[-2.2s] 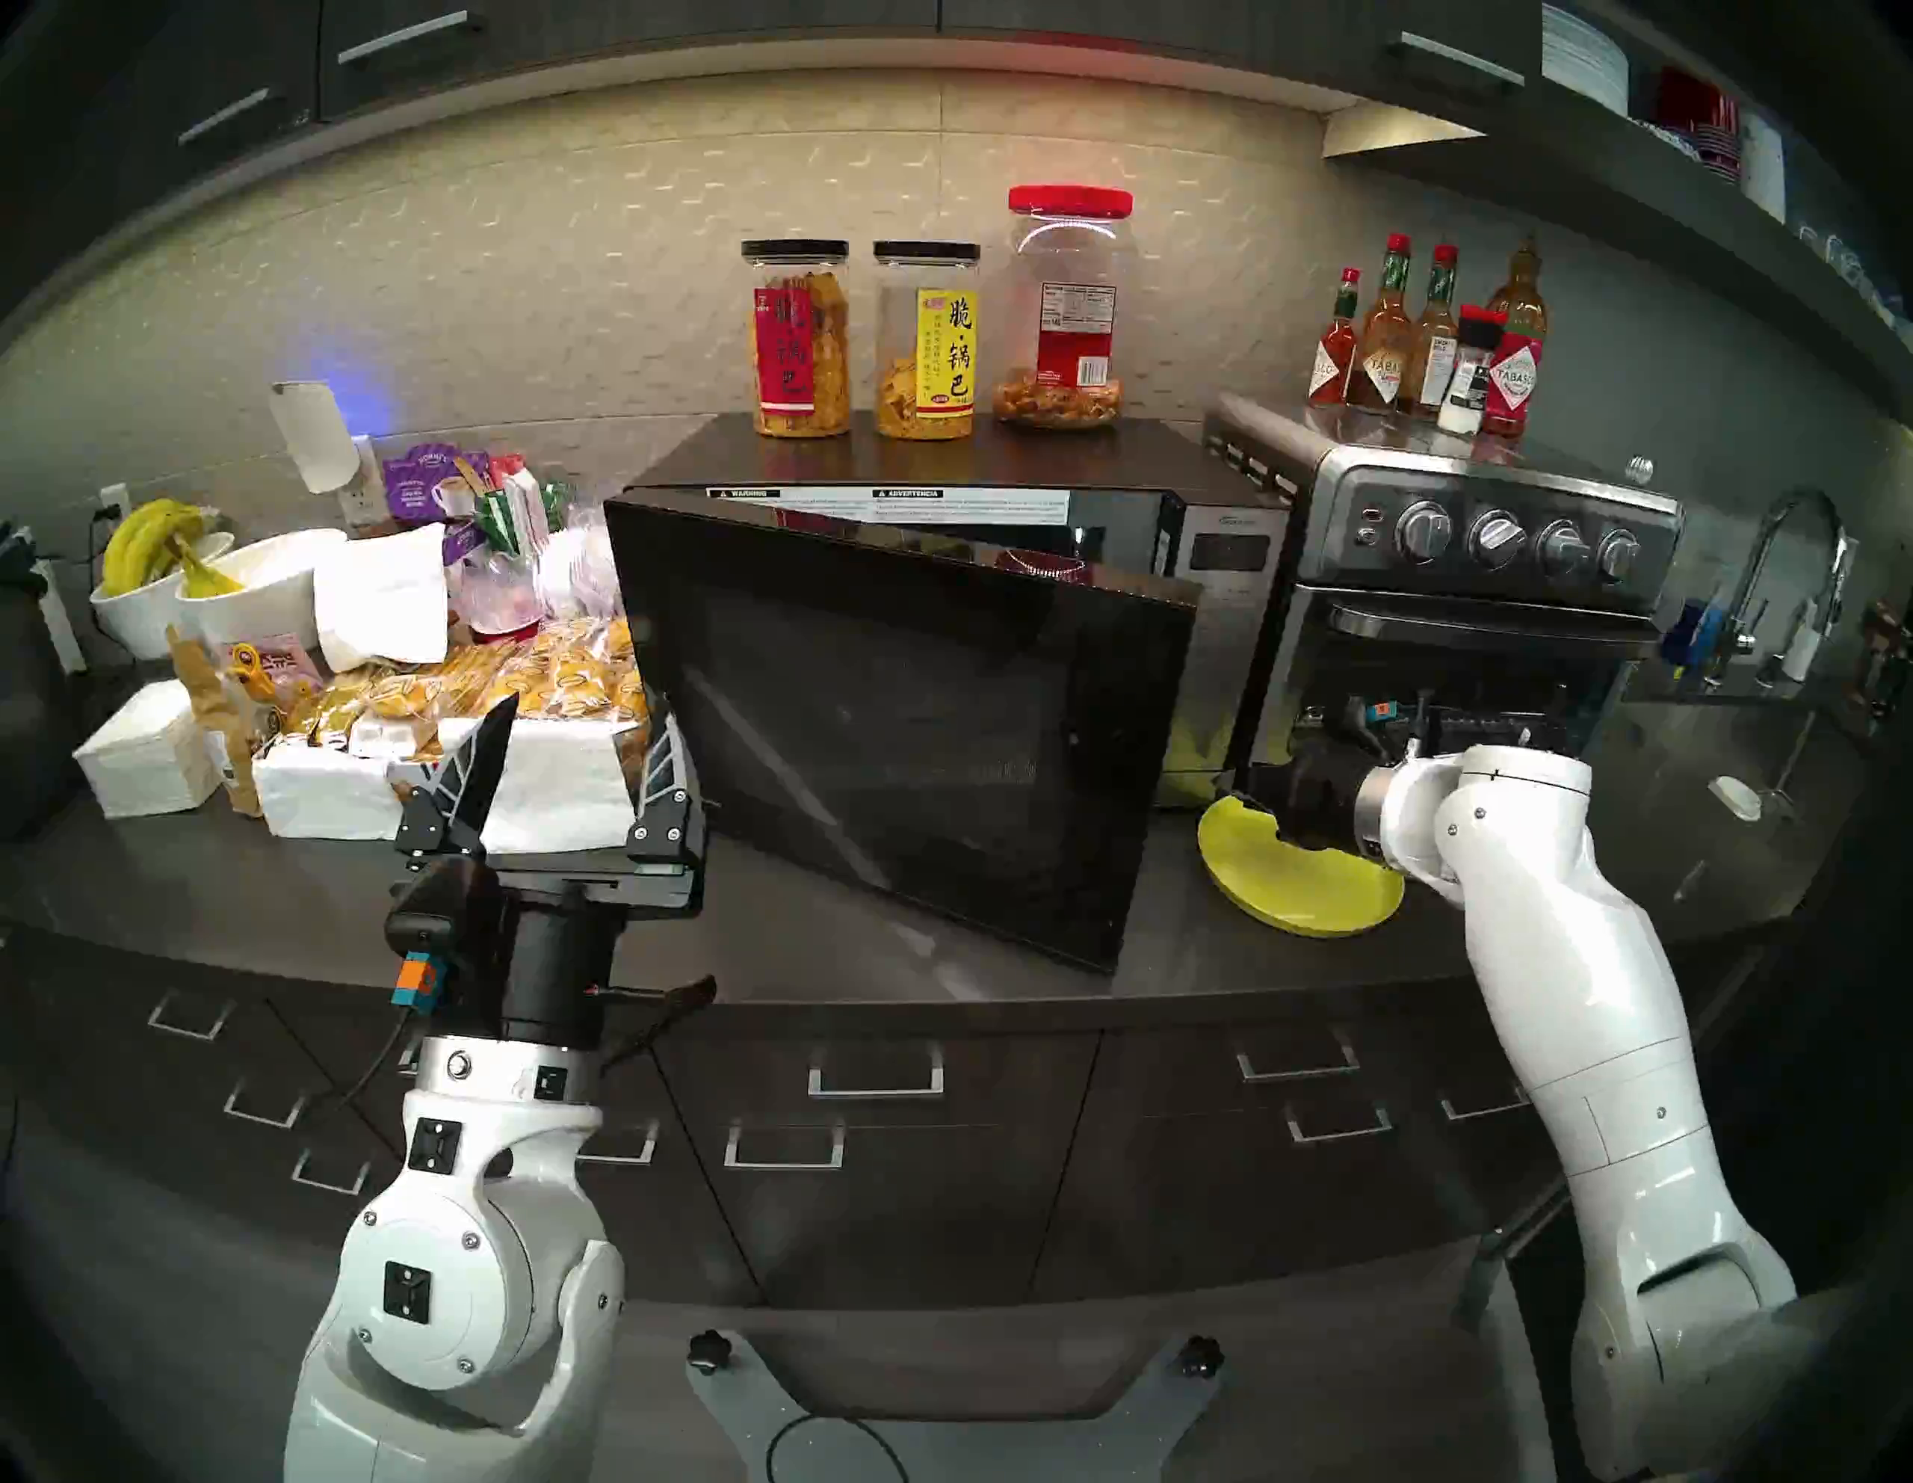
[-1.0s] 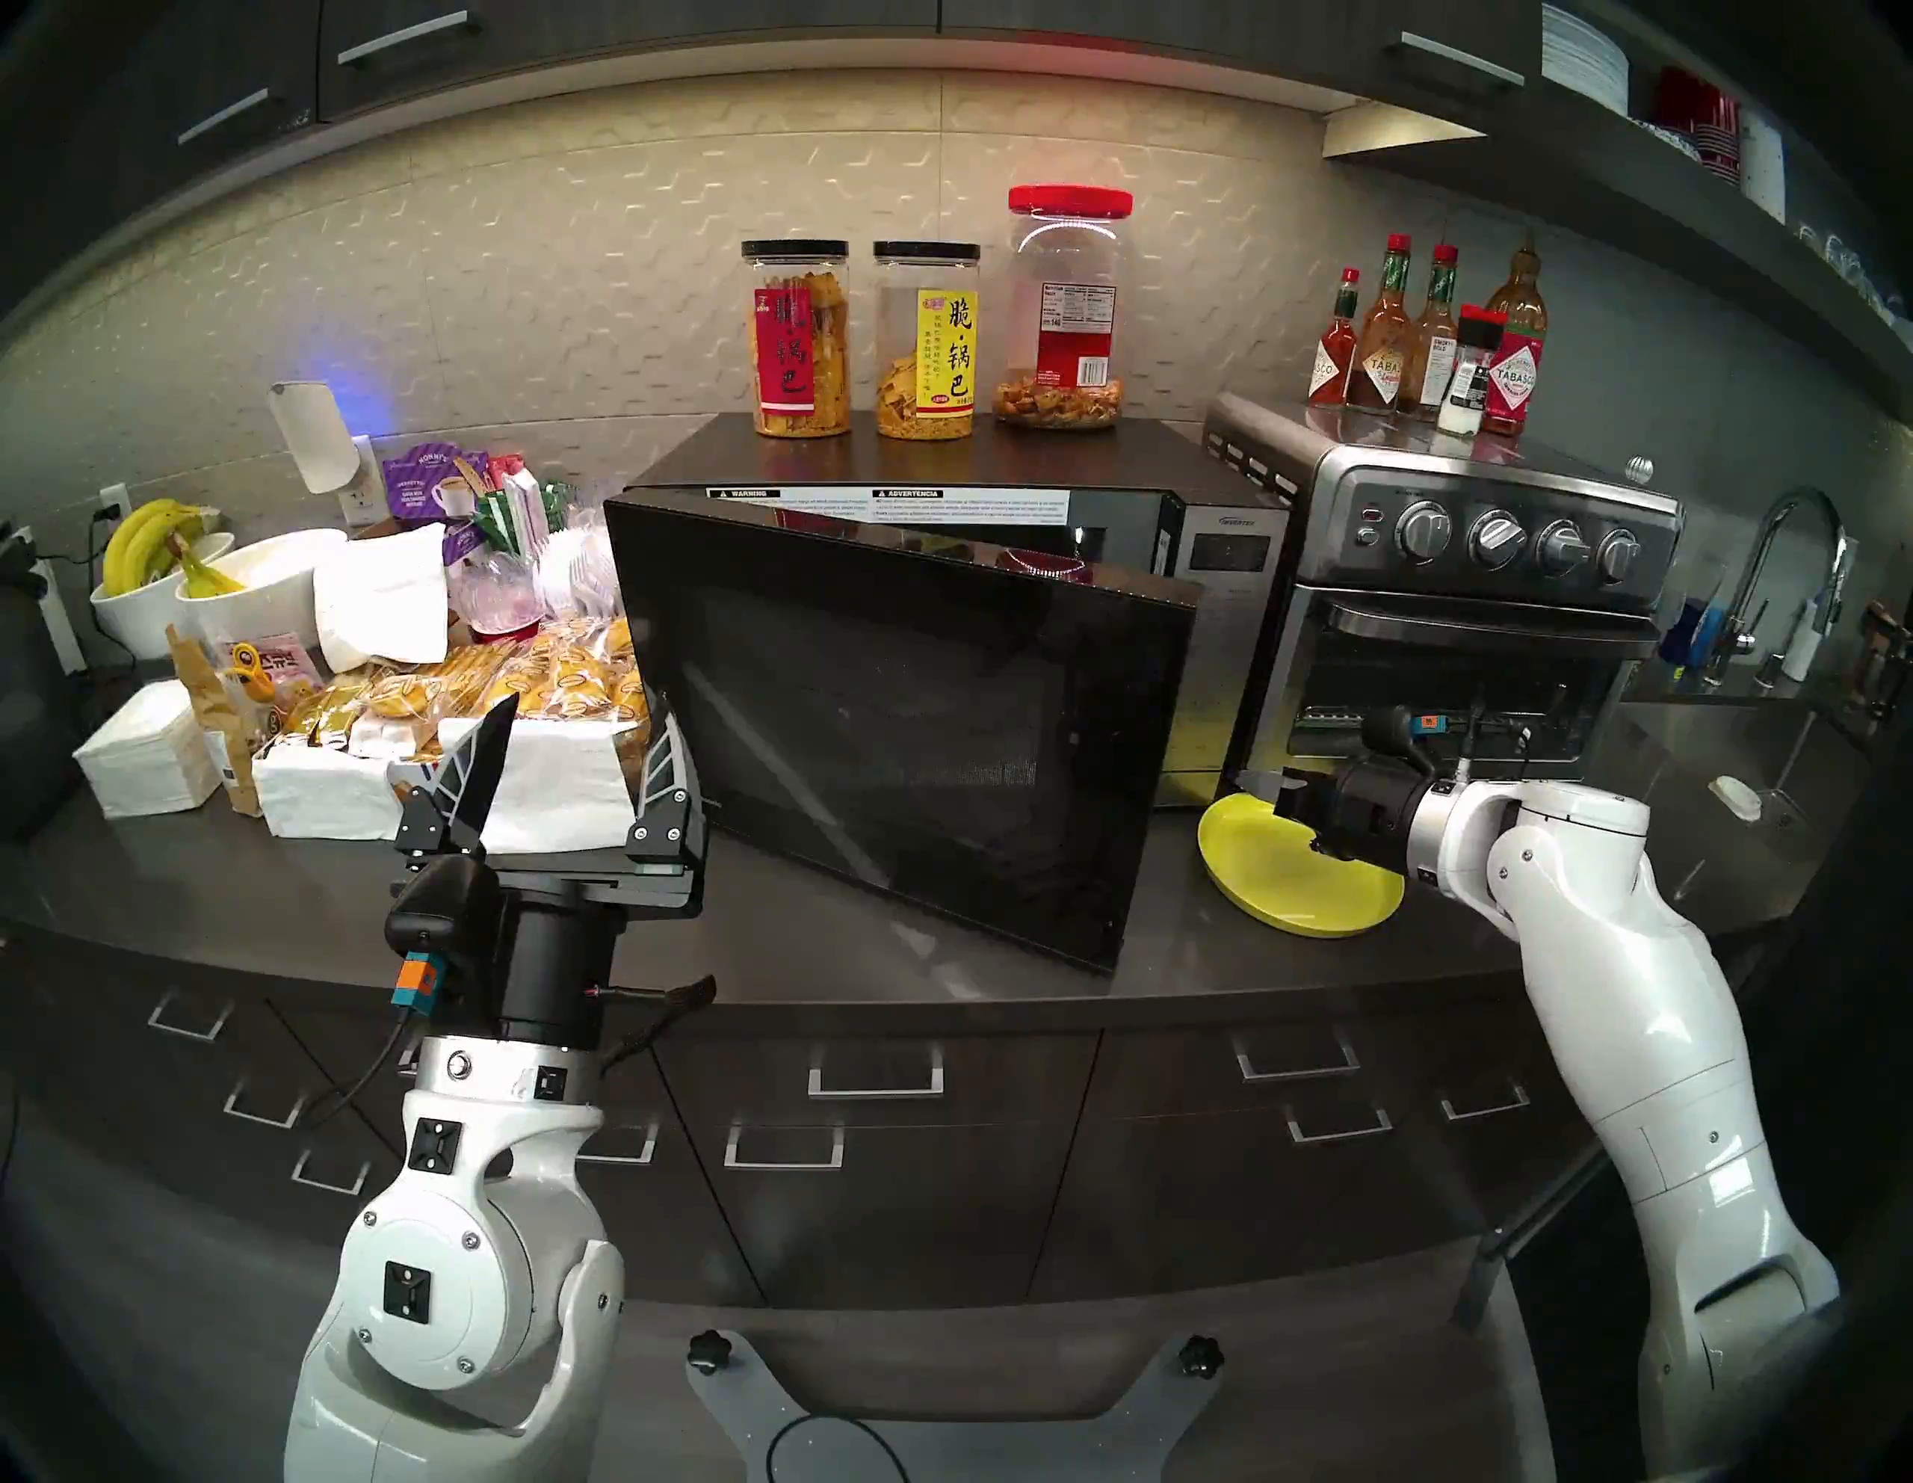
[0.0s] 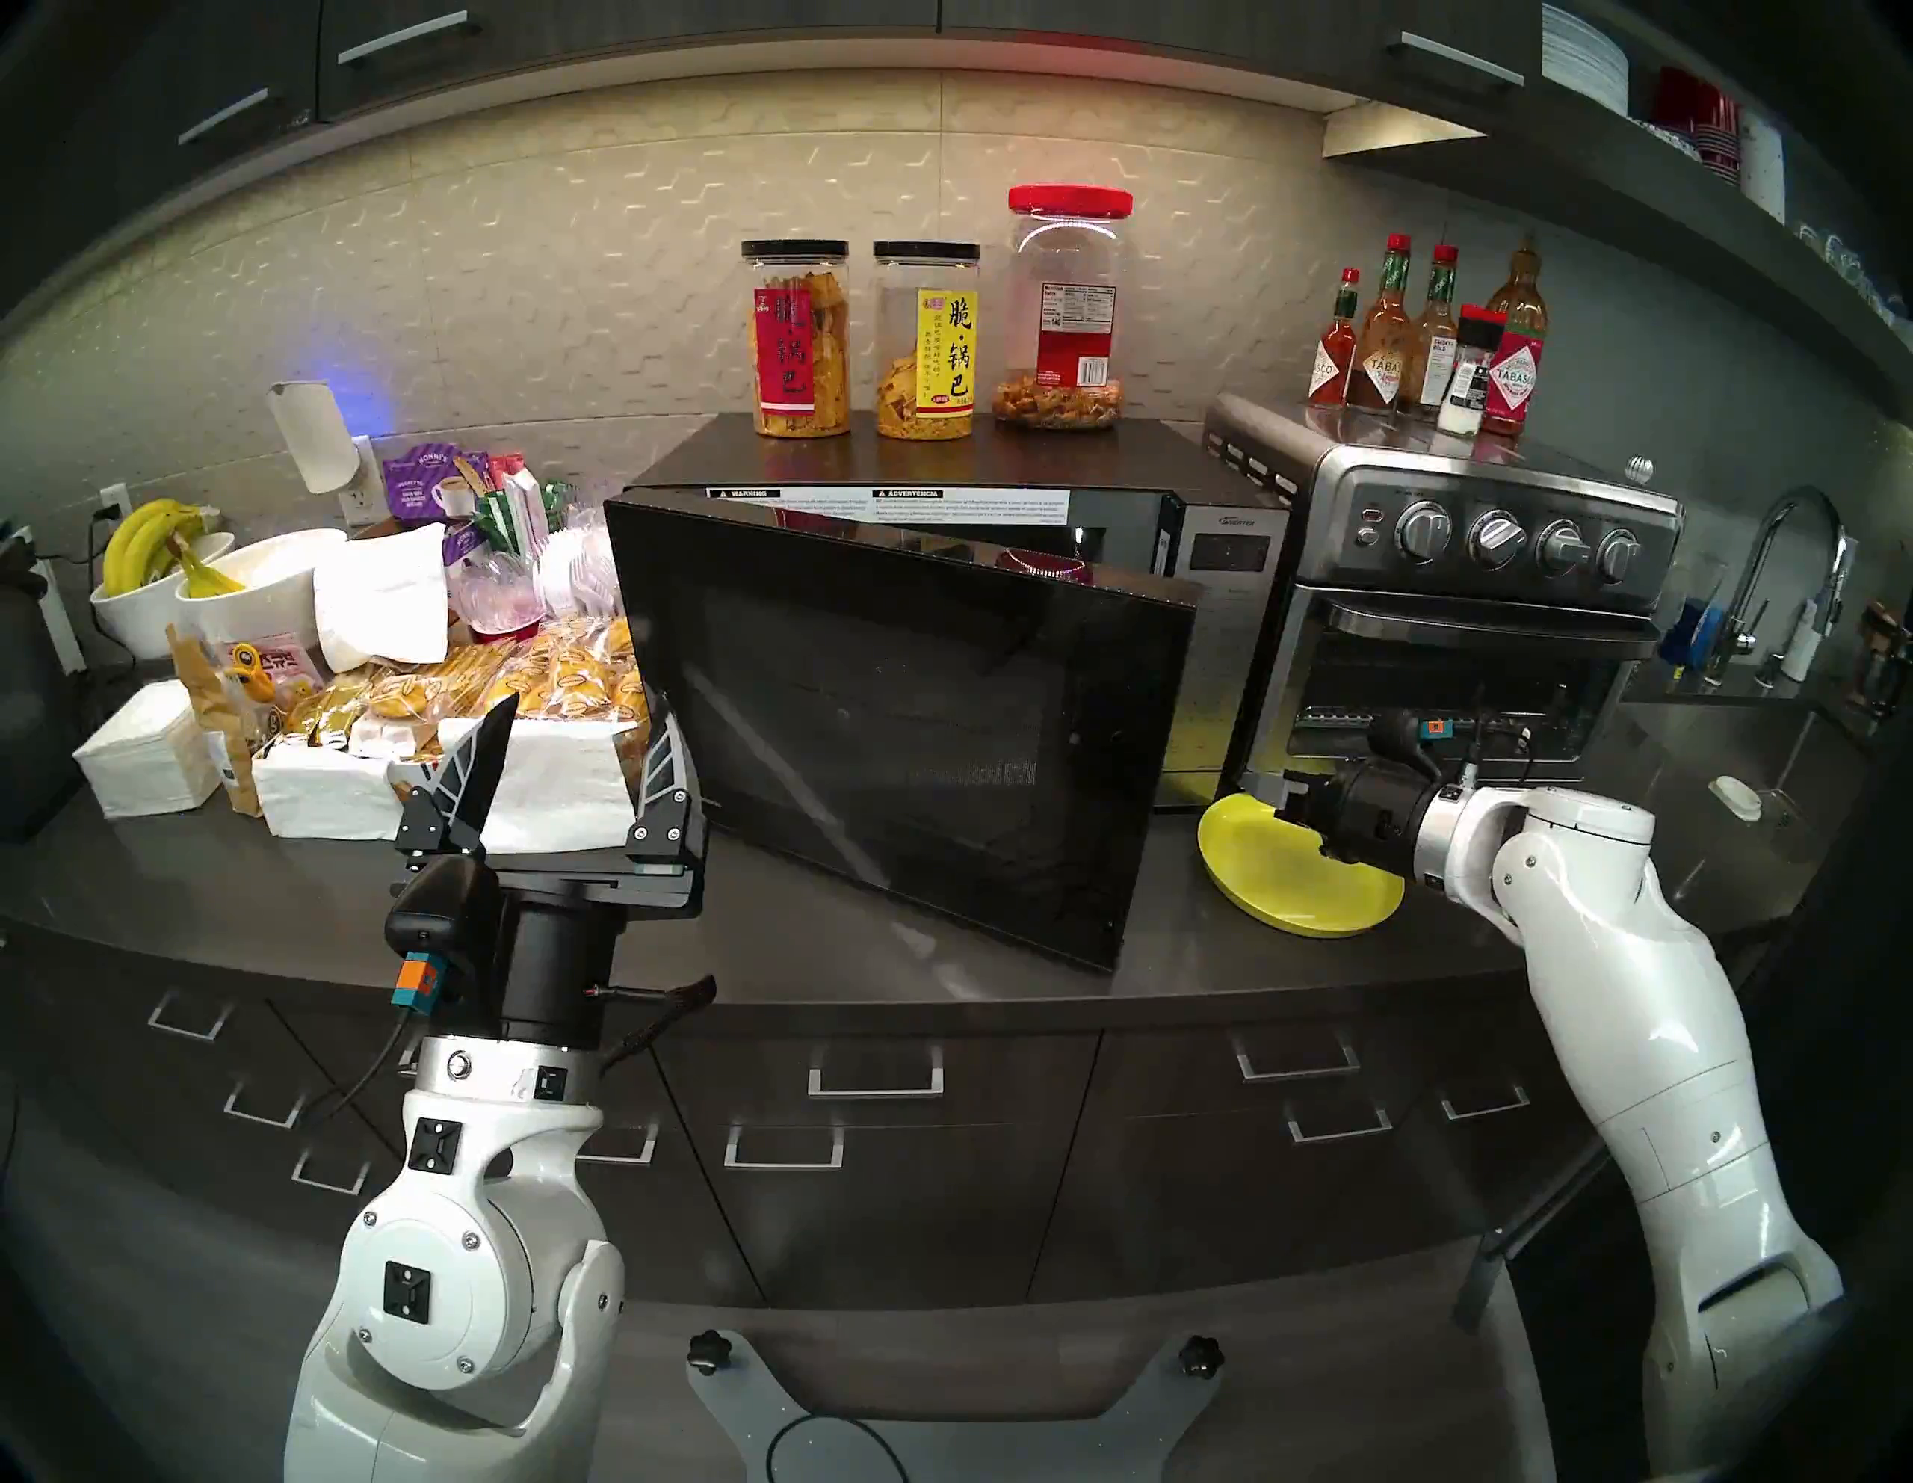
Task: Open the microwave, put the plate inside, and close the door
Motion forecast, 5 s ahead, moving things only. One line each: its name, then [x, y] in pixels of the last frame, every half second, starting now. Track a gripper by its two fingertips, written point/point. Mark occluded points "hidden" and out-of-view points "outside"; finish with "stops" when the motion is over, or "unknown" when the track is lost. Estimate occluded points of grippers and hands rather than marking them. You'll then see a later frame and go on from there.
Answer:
robot's left gripper: [517, 706]/[658, 703] [517, 706]/[658, 703] [519, 705]/[659, 701] [537, 714]/[667, 711] [537, 748]/[665, 760] [439, 748]/[574, 765] [341, 756]/[482, 783] [280, 795]/[417, 820] [232, 843]/[356, 862] [213, 890]/[323, 899] [244, 905]/[355, 918]

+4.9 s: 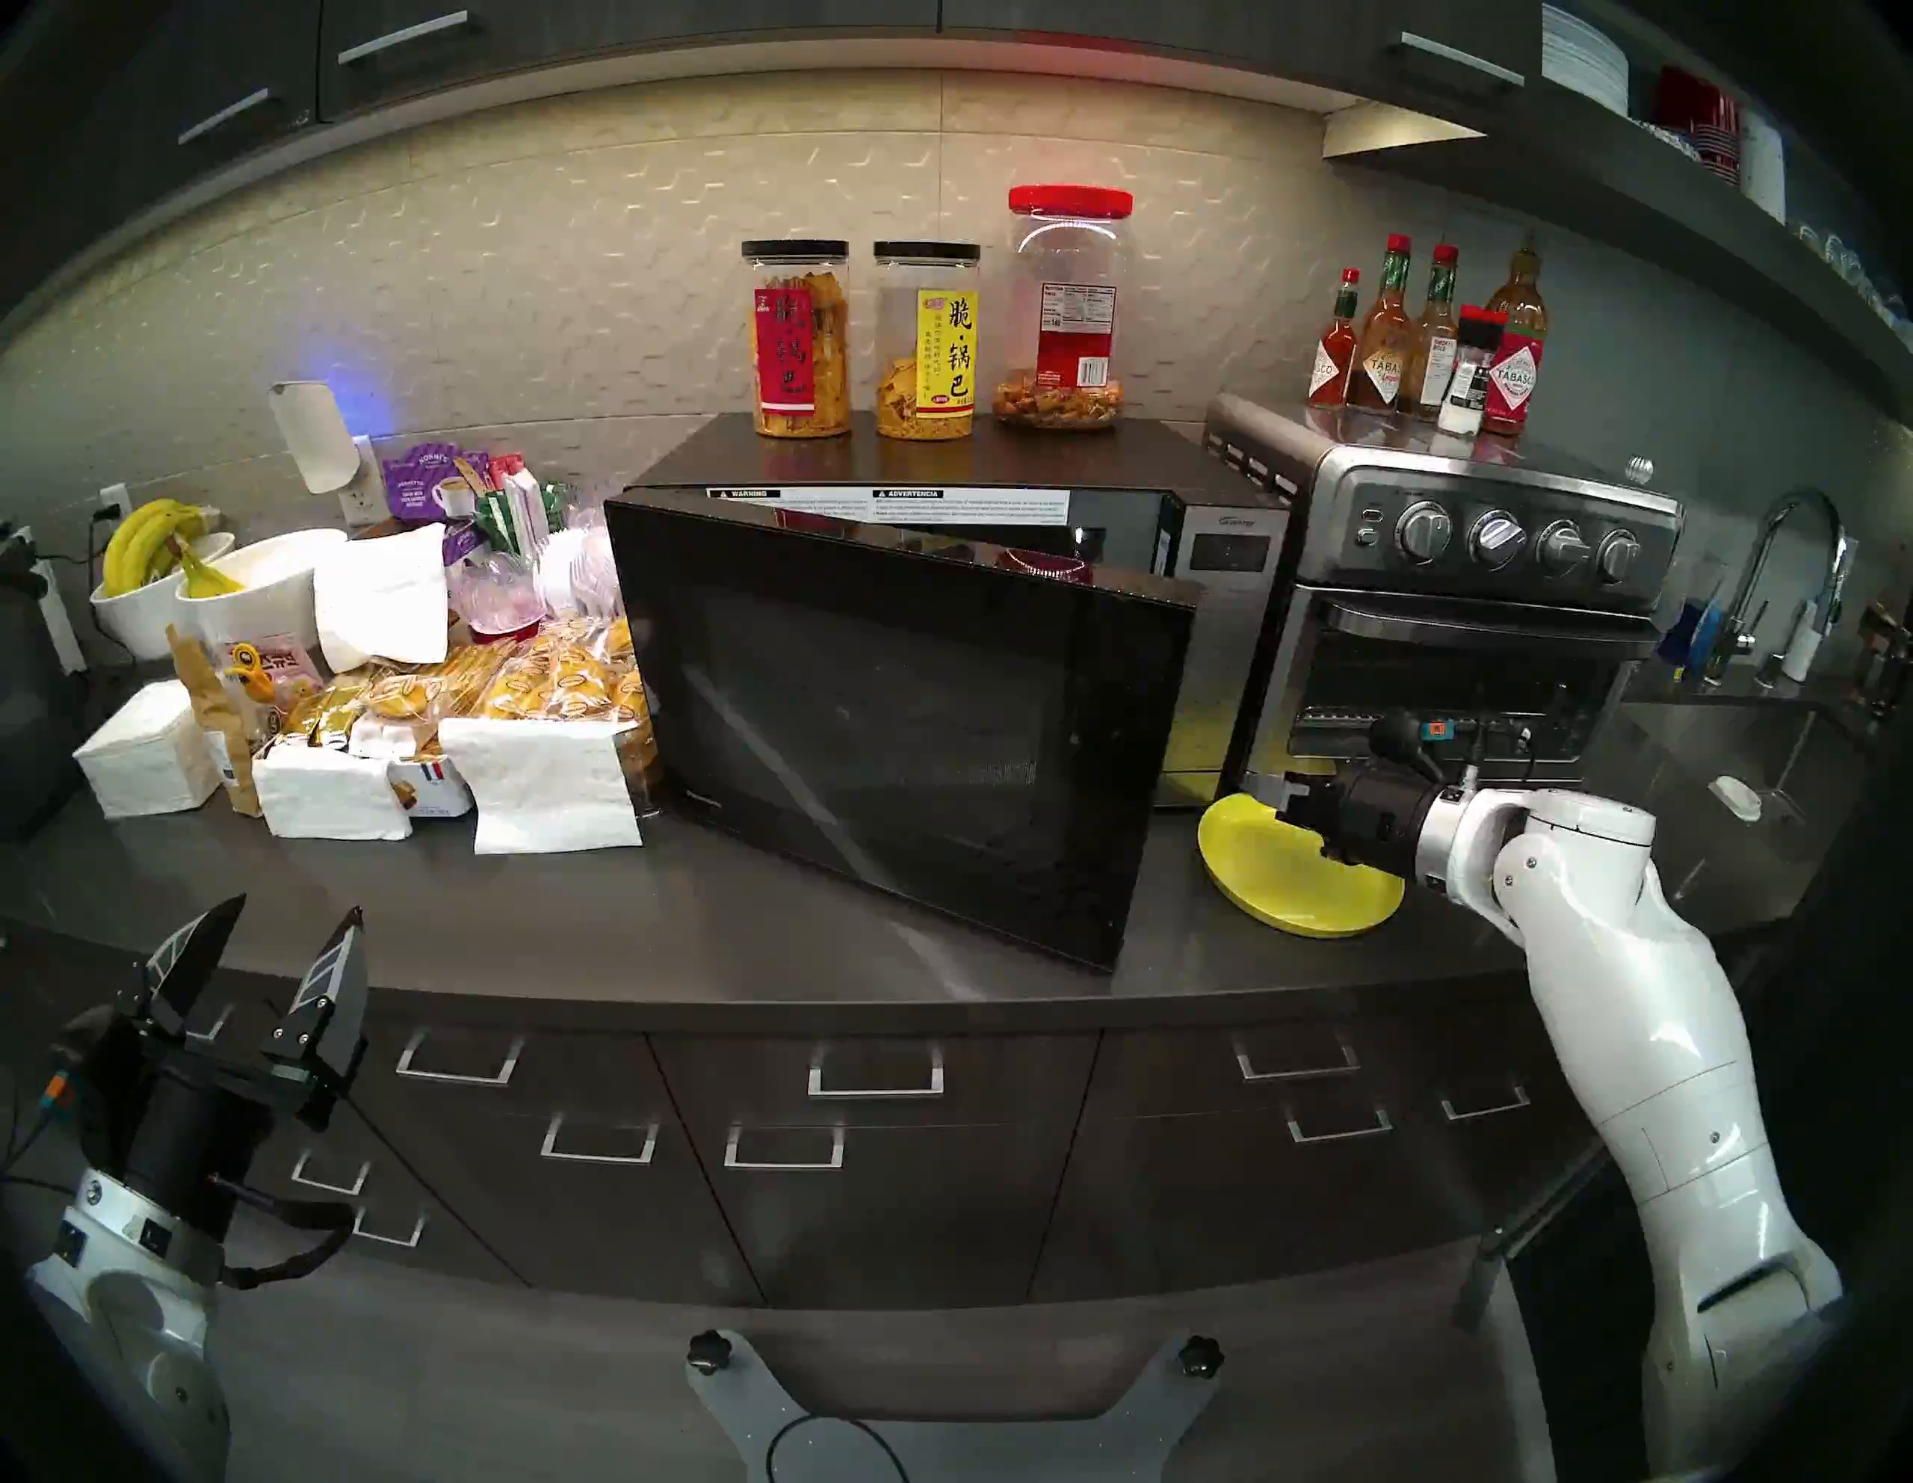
robot's left gripper: [237, 906]/[347, 917] [246, 886]/[360, 909] [256, 873]/[367, 909] [255, 884]/[364, 914] [247, 873]/[359, 895] stops
robot's right gripper: [1246, 784]/[1235, 783] [1246, 784]/[1235, 783] [1246, 784]/[1235, 783] [1246, 783]/[1235, 782] [1246, 783]/[1235, 782] [1246, 783]/[1235, 782] [1246, 783]/[1235, 782] [1241, 783]/[1240, 783] [1235, 782]/[1233, 782] [1221, 779]/[1219, 779] [1201, 780]/[1199, 781]

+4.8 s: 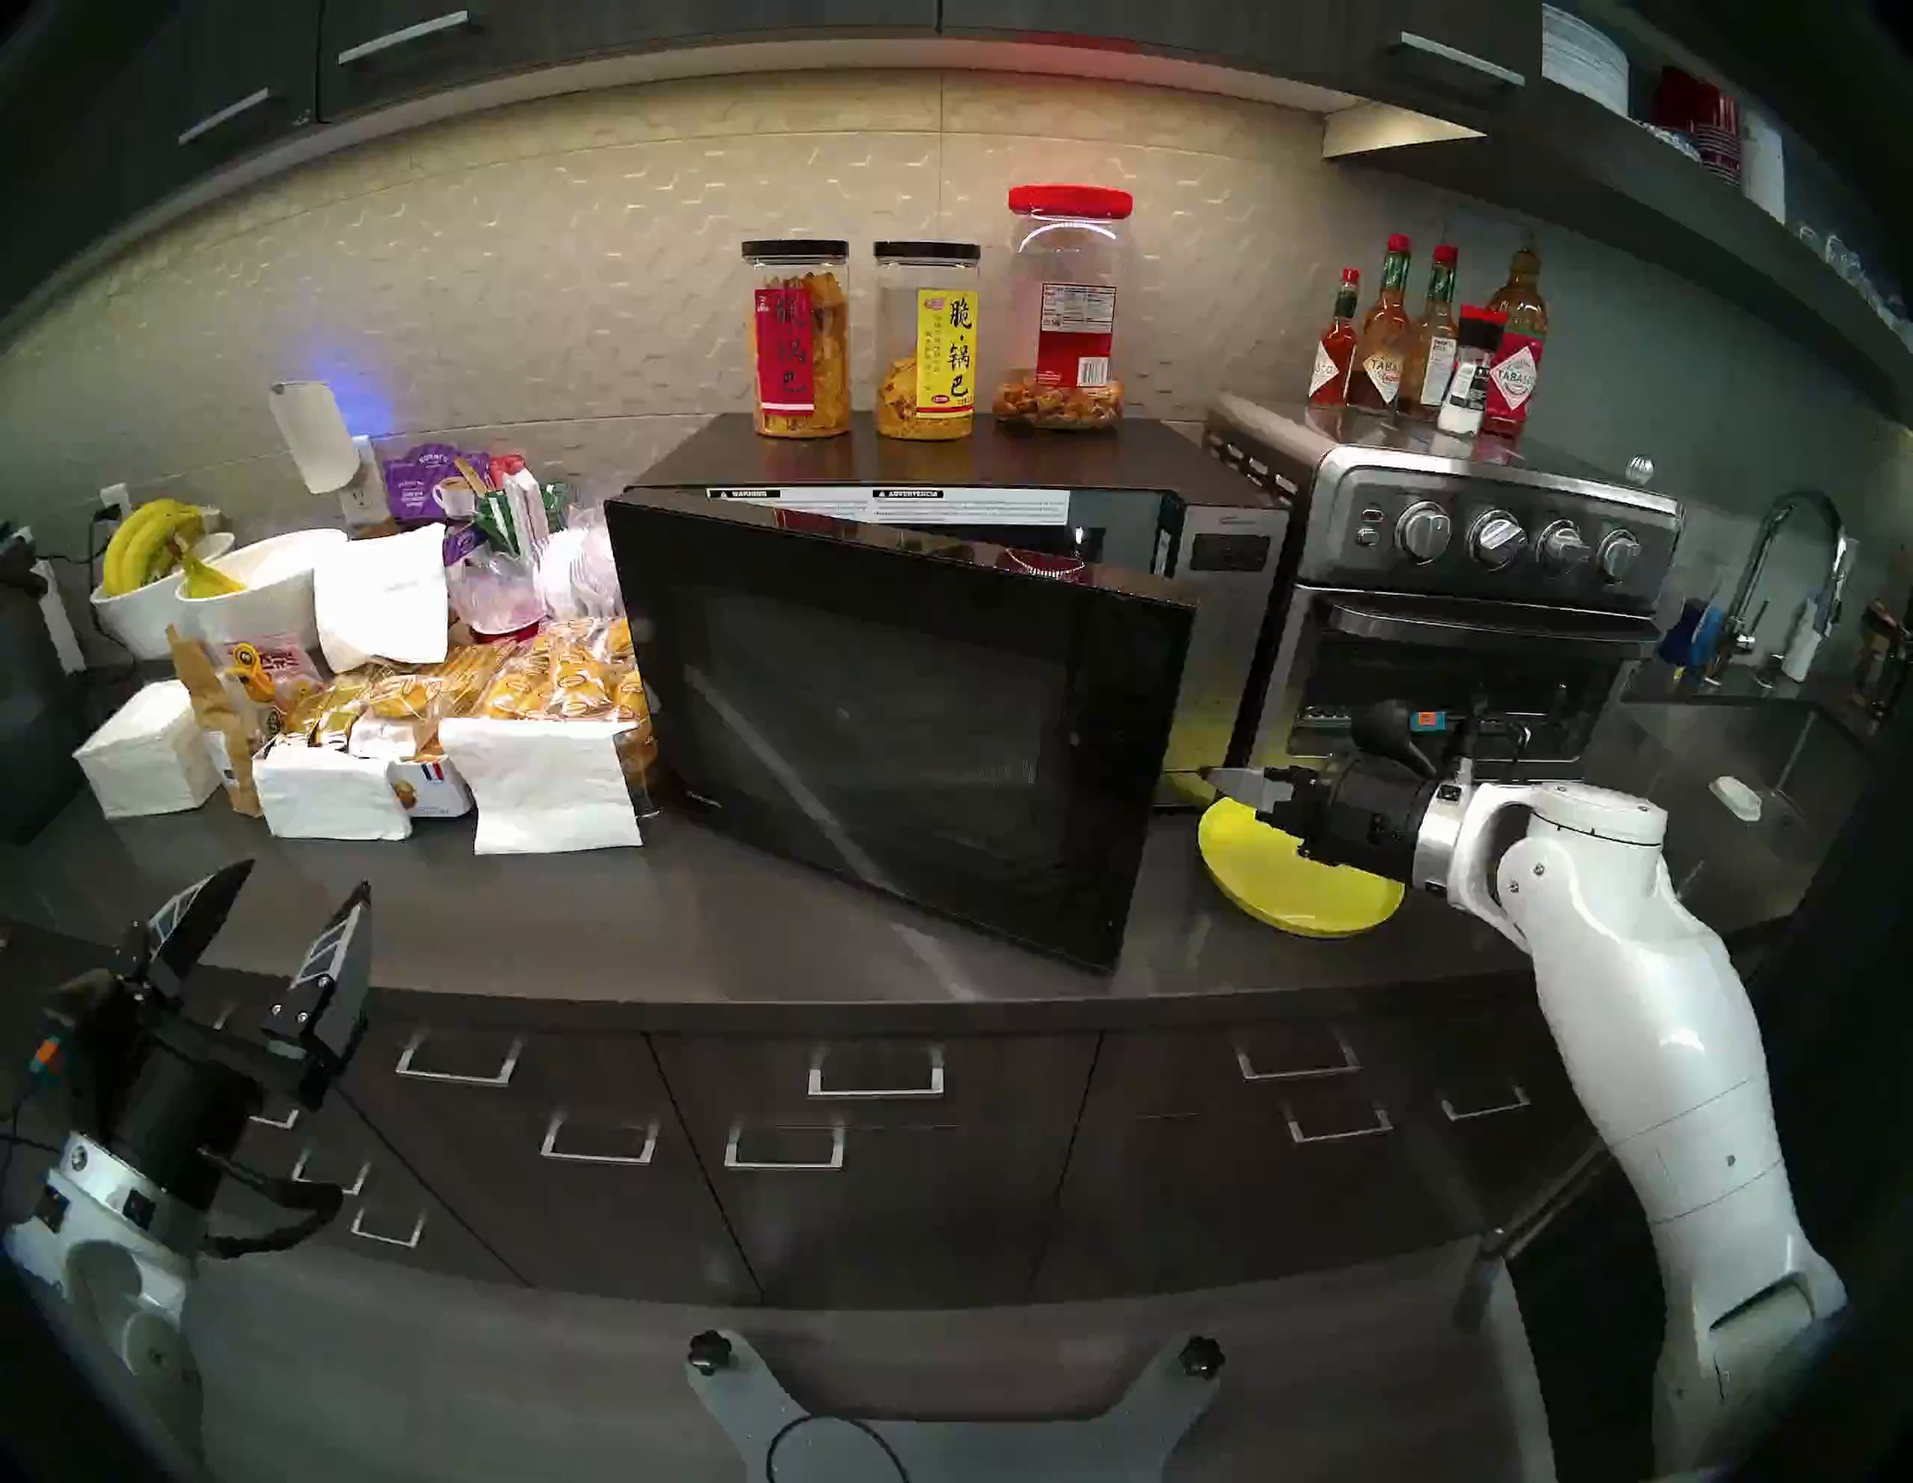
black microwave door: [900, 724] [900, 724] [900, 724] [900, 724] [900, 724] [898, 732] [893, 741] [886, 754] [874, 772] [849, 792] [819, 811]
robot's right gripper: [1210, 779]/[1208, 779] [1179, 789]/[1177, 790] [1148, 799]/[1146, 799] [1146, 827]/[1145, 828] [1144, 838]/[1143, 839] [1130, 860]/[1129, 862] [1119, 881]/[1119, 883] [1090, 899]/[1089, 902] [1038, 915]/[1036, 917] [997, 934]/[996, 937] [955, 977]/[954, 980]

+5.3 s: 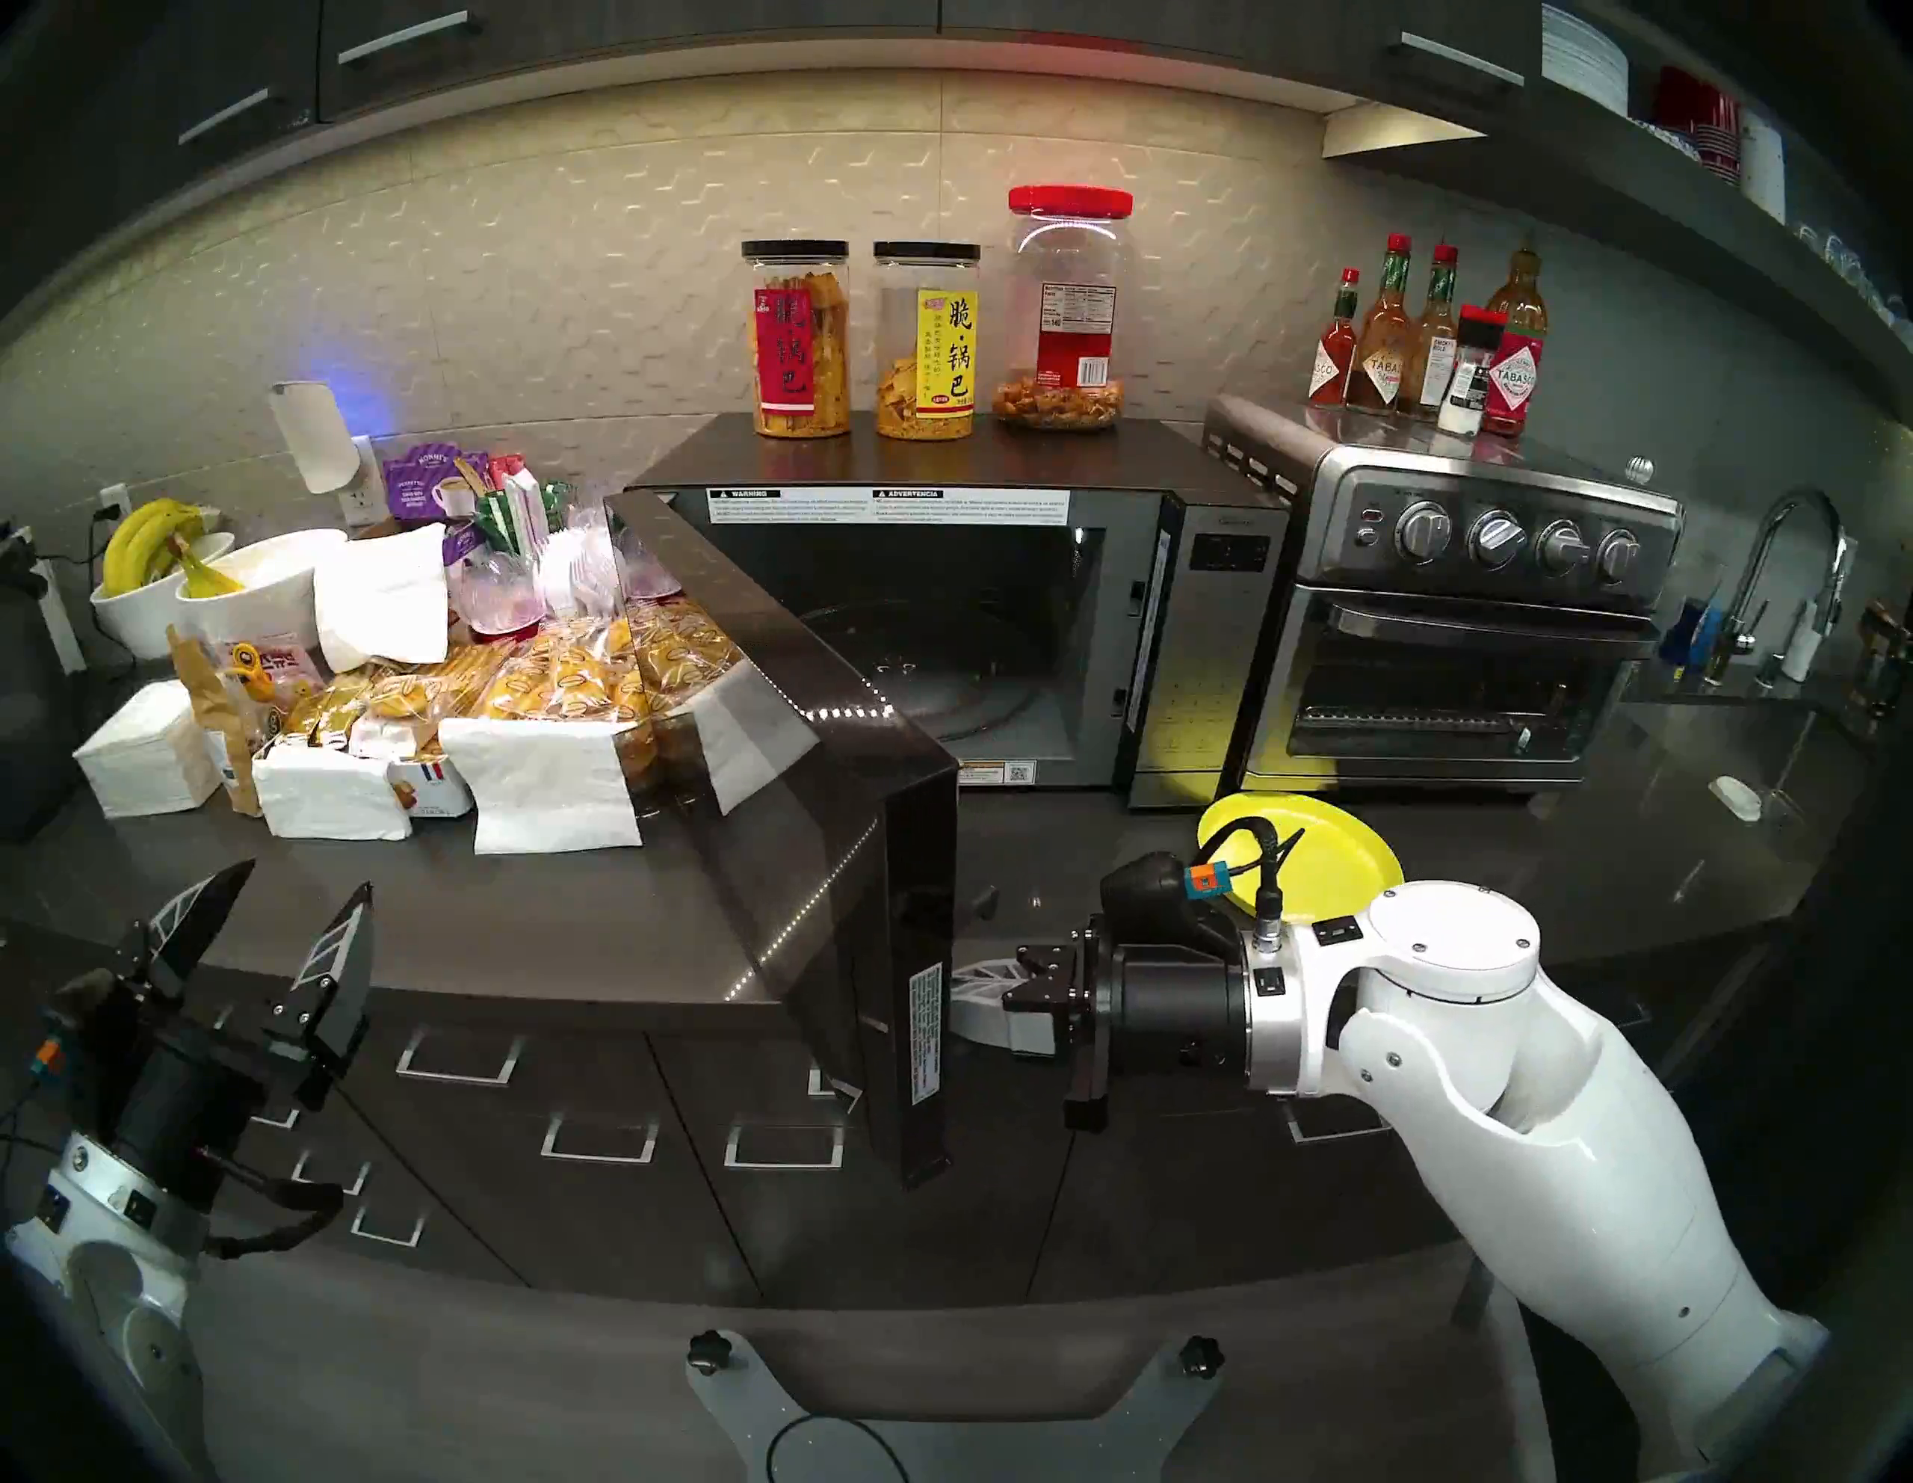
black microwave door: [801, 822] [759, 840] [688, 864] [622, 882] [544, 882] [486, 871] [463, 867] stops
robot's right gripper: [923, 998]/[922, 1002] [861, 1027]/[860, 1030] [796, 1062]/[794, 1066] [760, 1084]/[758, 1088] [784, 1046]/[781, 1050] [815, 1023]/[813, 1027] [867, 998]/[865, 1001] [976, 916]/[975, 918] [1049, 872]/[1047, 873] [1060, 853]/[1058, 855] [1064, 854]/[1062, 856]

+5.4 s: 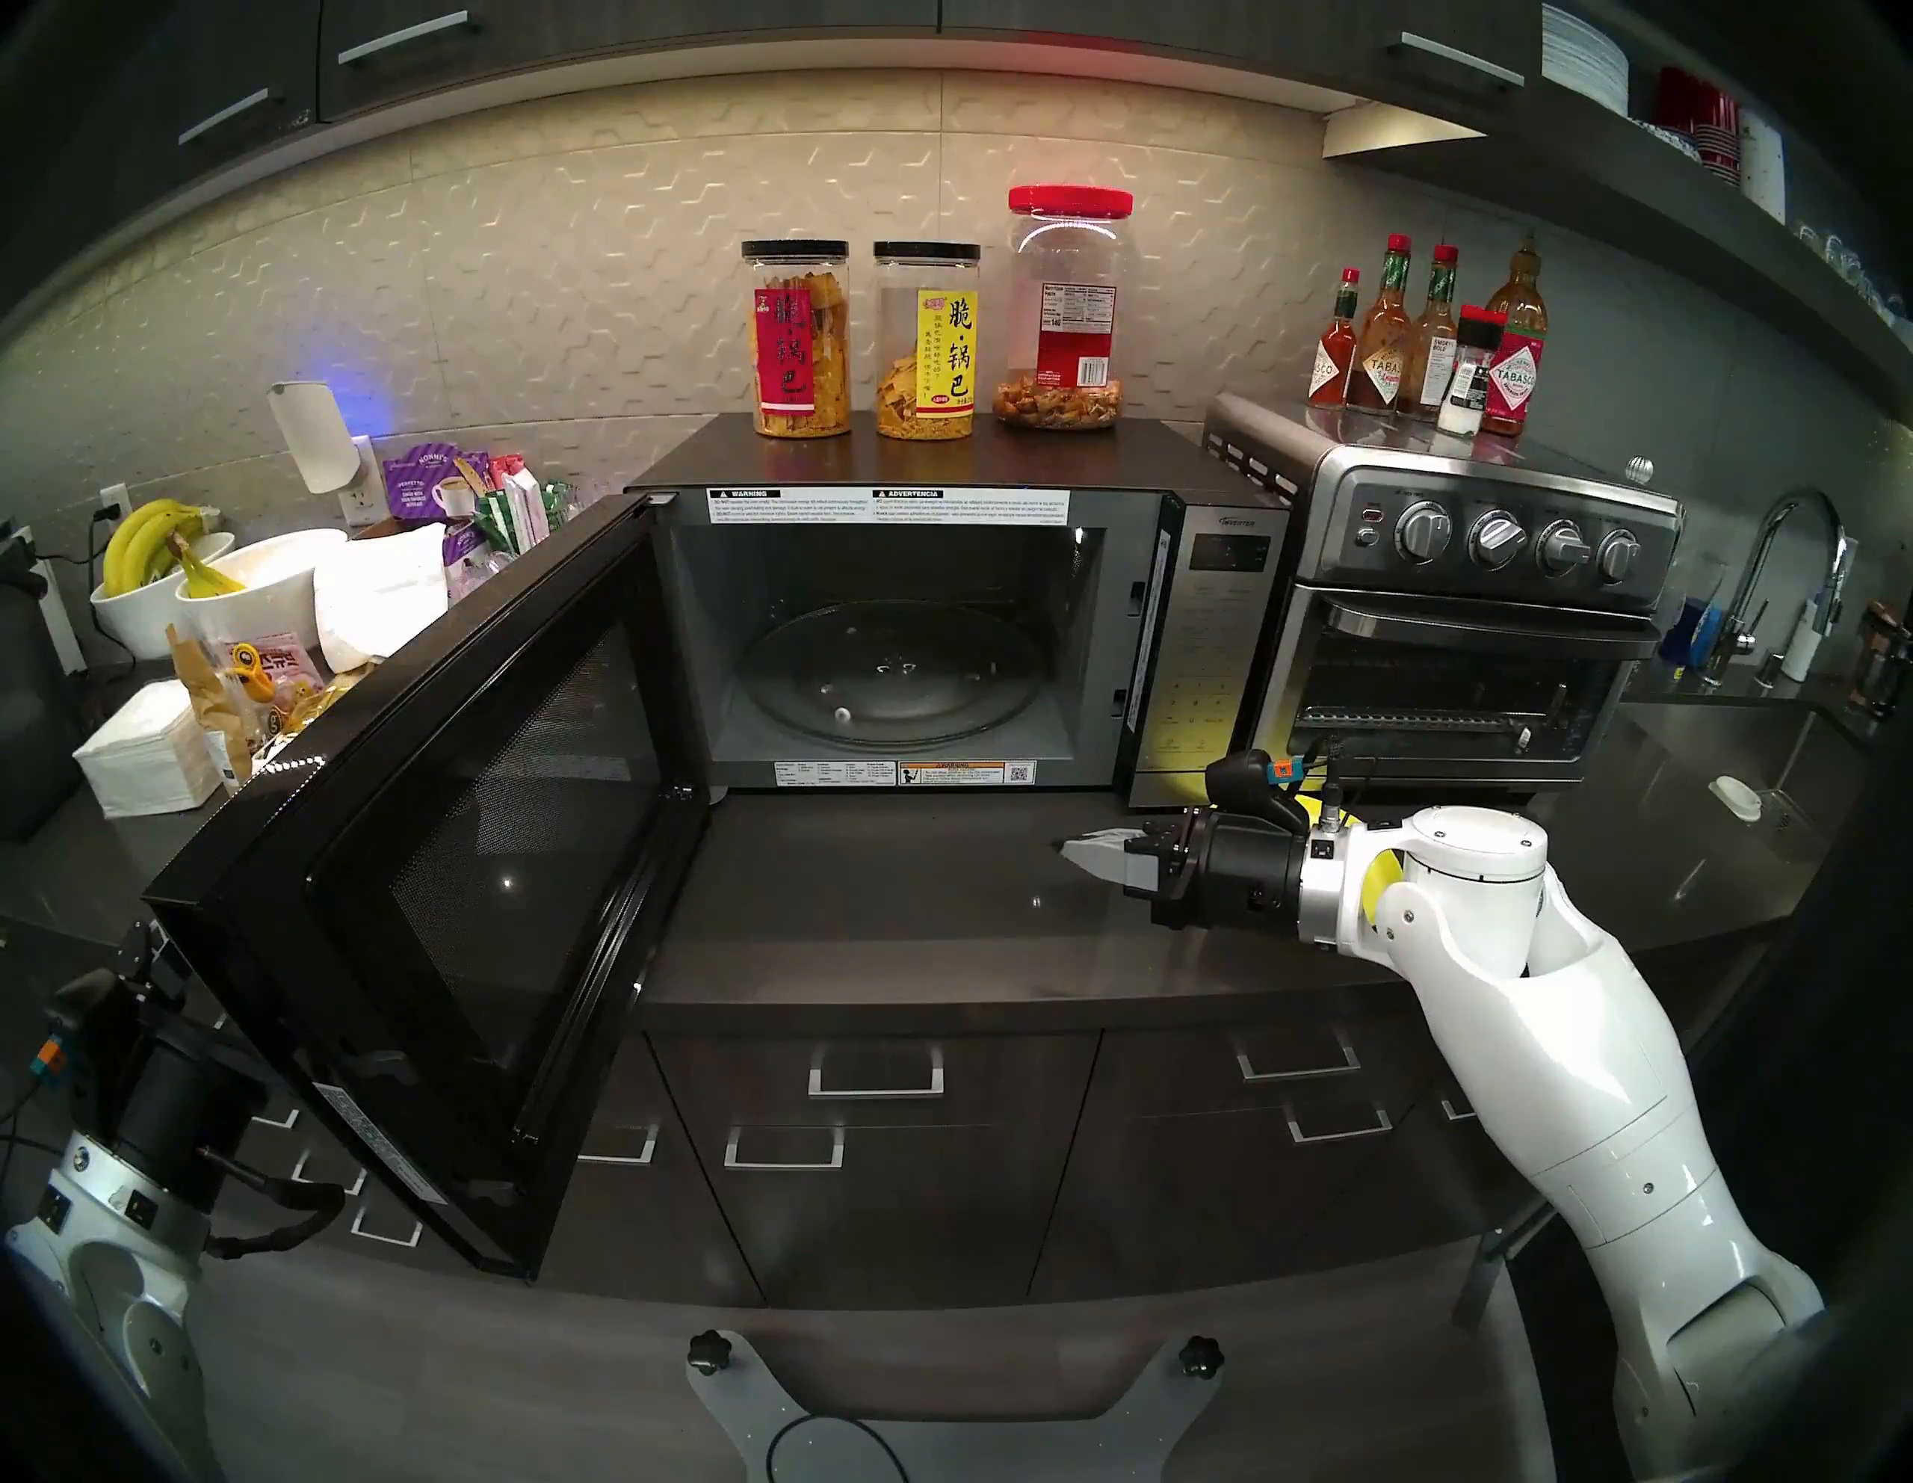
robot's right gripper: [1062, 851]/[1061, 852] [1068, 842]/[1066, 843] [1116, 826]/[1115, 828] [1197, 805]/[1196, 806] [1286, 773]/[1273, 788] [1332, 775]/[1317, 818] [1353, 820]/[1343, 882] [1350, 841]/[1335, 904] [1342, 861]/[1321, 920] stops

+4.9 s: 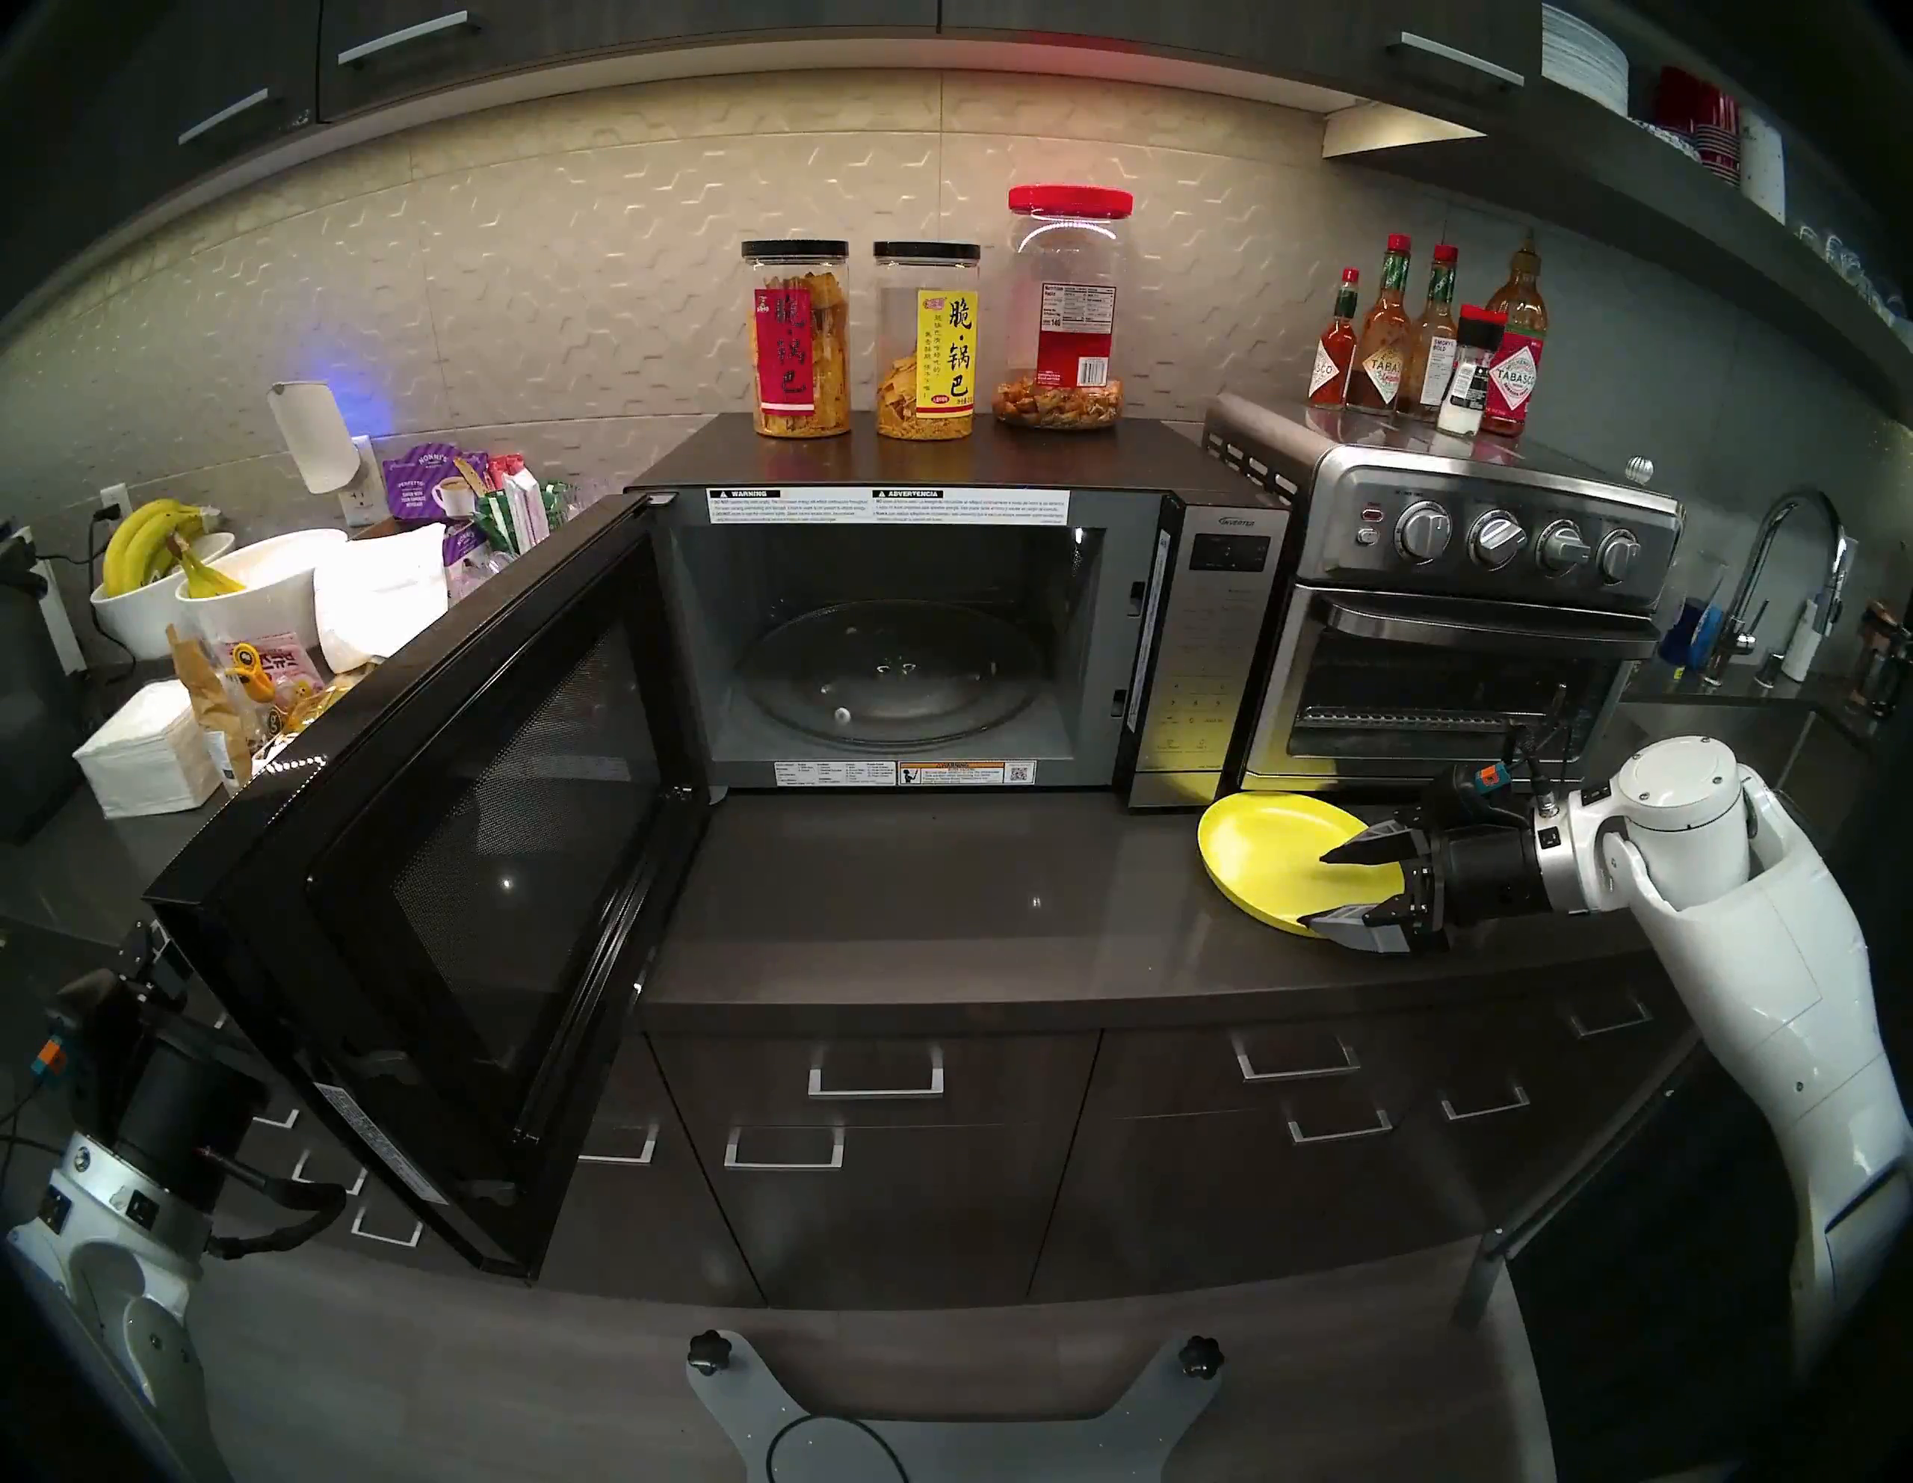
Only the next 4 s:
yellow plate: [1300, 864] [1300, 863] [1300, 862] [1300, 861] [1306, 859] [1316, 867] [1301, 879] [1261, 894] [1214, 885]
robot's right gripper: [1330, 863]/[1308, 923] [1326, 881]/[1306, 943] [1320, 895]/[1300, 958] [1304, 919]/[1296, 941] [1298, 922]/[1297, 925] [1311, 924]/[1311, 926] [1306, 932]/[1305, 935] [1273, 941]/[1273, 945] [1227, 943]/[1227, 947]

